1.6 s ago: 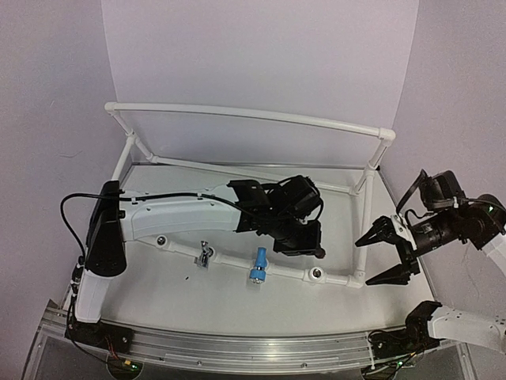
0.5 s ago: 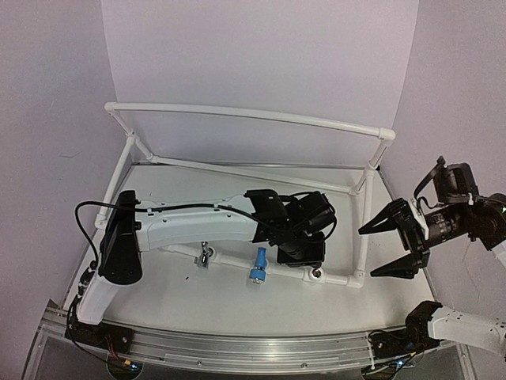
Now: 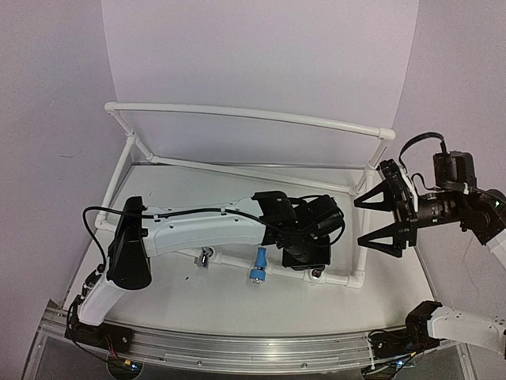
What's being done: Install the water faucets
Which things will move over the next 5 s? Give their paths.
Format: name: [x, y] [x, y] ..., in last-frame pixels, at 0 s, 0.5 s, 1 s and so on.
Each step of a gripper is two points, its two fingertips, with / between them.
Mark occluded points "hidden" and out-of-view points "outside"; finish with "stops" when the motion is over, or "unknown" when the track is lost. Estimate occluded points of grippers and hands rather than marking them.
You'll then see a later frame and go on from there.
brown faucet: [314, 263] hidden hidden hidden [319, 211] [321, 219] [322, 215] [322, 214] [321, 214] [320, 228] [325, 238]
robot's left gripper: [311, 266]/[321, 265] [309, 274]/[318, 274] [306, 275]/[315, 276] [300, 263]/[309, 263] [309, 215]/[317, 213] [316, 232]/[325, 231] [320, 229]/[328, 228] [322, 225]/[329, 224] [317, 225]/[330, 223] [288, 216]/[314, 215] [299, 234]/[314, 232]
robot's right gripper: [359, 240]/[355, 204] [350, 208]/[367, 186] [357, 205]/[379, 190] [353, 214]/[363, 200] [347, 227]/[347, 210] [342, 231]/[339, 211] [337, 232]/[335, 213] [334, 233]/[332, 219] [333, 230]/[332, 222] [335, 243]/[332, 235] [337, 247]/[333, 237]

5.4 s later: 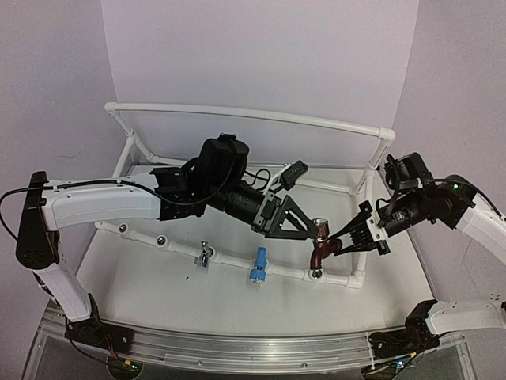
brown faucet: [323, 245] [320, 251] [319, 252] [318, 252] [305, 235] [290, 216] [276, 197] [277, 194] [279, 193] [288, 187] [296, 159]
robot's left gripper: [308, 235]/[317, 233] [310, 240]/[316, 238] [314, 239]/[317, 237] [314, 237]/[318, 236] [282, 198]/[293, 195] [257, 188]/[270, 182] [262, 192]/[274, 183] [266, 193]/[277, 184] [259, 198]/[279, 182] [246, 193]/[273, 171] [240, 194]/[266, 185]
robot's right gripper: [334, 252]/[330, 242] [329, 256]/[325, 246] [327, 259]/[322, 249] [329, 265]/[315, 224] [329, 236]/[332, 196] [301, 206]/[312, 189] [281, 210]/[289, 194] [278, 200]/[281, 195] [281, 199]/[283, 194] [288, 193]/[291, 188] [298, 158]/[301, 155]

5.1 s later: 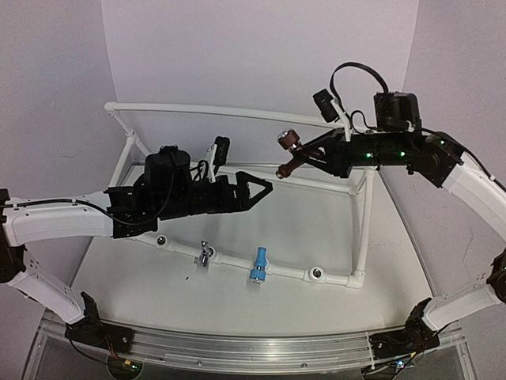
brown faucet: [298, 153] [299, 161] [298, 172] [301, 183] [309, 202] [311, 203] [313, 204] [324, 207] stops
robot's left gripper: [248, 193]/[271, 188] [282, 189]/[281, 197] [292, 196]/[290, 199] [295, 208]/[294, 210] [301, 227]/[299, 228] [301, 229]/[300, 230] [303, 224]/[302, 226] [301, 214]/[307, 218] [256, 189]/[283, 187] [242, 197]/[272, 194] [269, 216]/[287, 224]
robot's right gripper: [297, 155]/[300, 152] [303, 156]/[302, 153] [302, 171]/[301, 168] [308, 187]/[304, 177] [305, 215]/[303, 208] [306, 214]/[305, 210] [310, 212]/[309, 209] [317, 213]/[319, 211] [333, 237]/[340, 237] [332, 233]/[339, 231] [320, 216]/[325, 214]

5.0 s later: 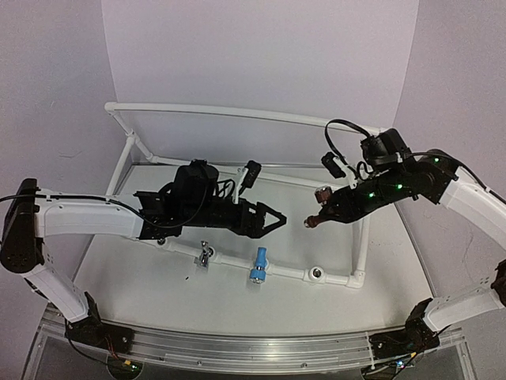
brown faucet: [324, 209] [319, 220] [317, 226] [317, 227] [316, 234] [315, 240] [315, 246] [318, 248] [318, 248] [319, 249] [322, 253]
robot's left gripper: [265, 214]/[285, 220] [292, 232]/[299, 244] [303, 239]/[306, 251] [310, 240]/[312, 250] [311, 251]/[311, 255] [306, 263]/[305, 268] [306, 269]/[304, 274] [308, 271]/[306, 275] [309, 272]/[307, 276] [311, 271]/[308, 275] [306, 257]/[300, 281]
robot's right gripper: [321, 215]/[327, 213] [316, 225]/[320, 224] [315, 232]/[318, 232] [314, 233]/[318, 233] [310, 229]/[324, 220] [344, 252]/[336, 215] [336, 260]/[325, 219] [327, 267]/[313, 223] [322, 268]/[309, 226] [319, 262]/[309, 226] [326, 256]/[322, 222]

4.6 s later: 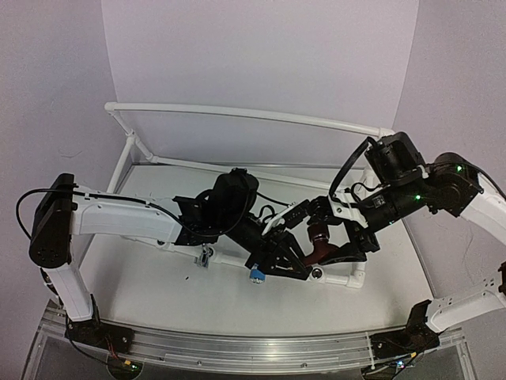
brown faucet: [319, 249] [323, 254] [328, 259] [332, 264] [329, 268] [327, 268] [323, 268] [321, 269] [318, 270] [321, 266] [327, 257]
blue faucet: [259, 267] [259, 267] [259, 267] [259, 267] [259, 267] [259, 267] [259, 267] [257, 268] [255, 269] [259, 265] [268, 258]
robot's left gripper: [311, 270]/[308, 276] [297, 251]/[295, 276] [263, 207]/[285, 227] [217, 197]/[251, 196] [209, 194]/[242, 188] [205, 196]/[238, 190] [199, 197]/[232, 191] [194, 197]/[227, 191] [191, 197]/[223, 191] [193, 198]/[225, 195] [206, 230]/[232, 250]
robot's right gripper: [319, 262]/[310, 226] [331, 258]/[328, 225] [339, 275]/[336, 246] [328, 272]/[326, 245] [325, 273]/[325, 246] [324, 273]/[325, 247] [321, 273]/[321, 246] [320, 275]/[320, 248] [316, 276]/[321, 250] stops

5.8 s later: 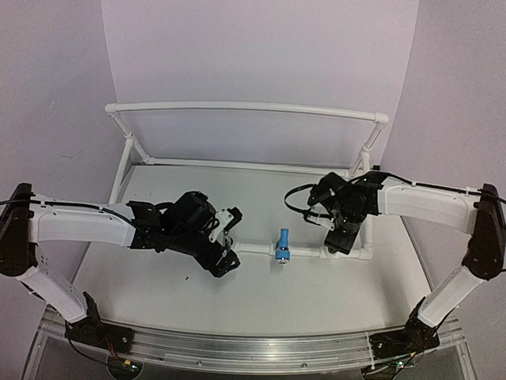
brown faucet: [338, 243] [345, 232] [353, 221] [353, 221] [353, 222] [352, 221] [351, 220] [350, 219] [348, 218] stops
blue faucet: [283, 247] [291, 237] [300, 227] stops
chrome faucet: [226, 244] [235, 239] [245, 234] stops
robot's left gripper: [215, 242]/[238, 265] [226, 235]/[249, 256] [232, 235]/[256, 255] [234, 235]/[257, 255] [234, 237]/[257, 257] [234, 239]/[257, 259] [234, 239]/[257, 259] [234, 239]/[257, 259] [236, 237]/[259, 257] [236, 237]/[259, 257] [239, 235]/[263, 254]
robot's right gripper: [336, 247]/[346, 225] [348, 226]/[354, 205] [351, 225]/[348, 203] [352, 224]/[343, 203] [354, 222]/[341, 204] [352, 222]/[340, 203] [351, 223]/[342, 203] [350, 224]/[346, 203] [348, 225]/[352, 204] [345, 225]/[355, 207] [343, 225]/[356, 209]

